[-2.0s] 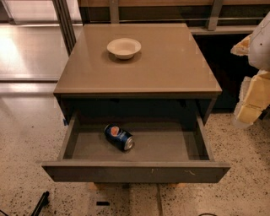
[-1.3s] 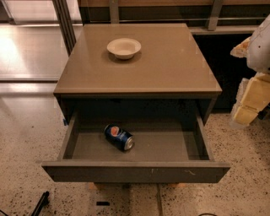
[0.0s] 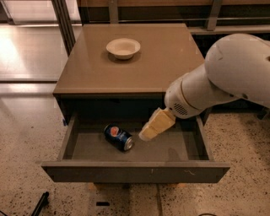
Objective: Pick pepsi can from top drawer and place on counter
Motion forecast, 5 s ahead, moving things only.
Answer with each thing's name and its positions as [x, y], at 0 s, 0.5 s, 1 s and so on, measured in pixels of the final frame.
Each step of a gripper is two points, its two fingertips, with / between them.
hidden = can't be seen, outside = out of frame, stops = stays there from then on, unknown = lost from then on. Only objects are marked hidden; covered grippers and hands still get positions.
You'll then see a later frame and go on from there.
robot gripper: [143, 139]/[143, 130] [143, 134]/[143, 126] [143, 147]/[144, 138] [134, 151]/[135, 140] [126, 150]/[128, 139] [119, 147]/[122, 135] [111, 144]/[116, 132] [114, 146]/[119, 133] [114, 148]/[120, 132] [112, 147]/[119, 131] [107, 149]/[118, 131]

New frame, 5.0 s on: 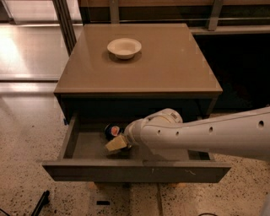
blue Pepsi can: [119, 137] [118, 136] [117, 135] [115, 135] [113, 132] [114, 126] [121, 119] [135, 123] [133, 121] [130, 98] [125, 69]
robot gripper: [107, 149]/[118, 131] [107, 149]/[118, 131] [107, 150]/[118, 130] [108, 148]/[117, 132] [109, 143]/[116, 129] [112, 137]/[118, 123] [121, 132]/[126, 117] [135, 137]/[139, 121] [133, 135]/[138, 119] [130, 115]/[135, 96] [125, 86]/[131, 68]

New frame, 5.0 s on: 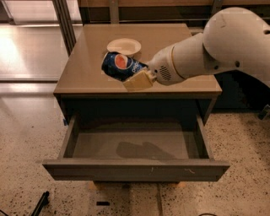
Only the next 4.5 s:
blue Pepsi can: [125, 69] [121, 50] [125, 48] [137, 52] [158, 51] [166, 50] [169, 47] [170, 45] [166, 50] [159, 59]
robot gripper: [125, 86]/[131, 68] [120, 69]/[127, 50] [123, 68]/[130, 48] [133, 72]/[141, 52] [151, 70]/[161, 52] [158, 66]/[169, 50] [161, 62]/[172, 48] [162, 60]/[172, 46] [158, 59]/[170, 48] [152, 59]/[167, 51]

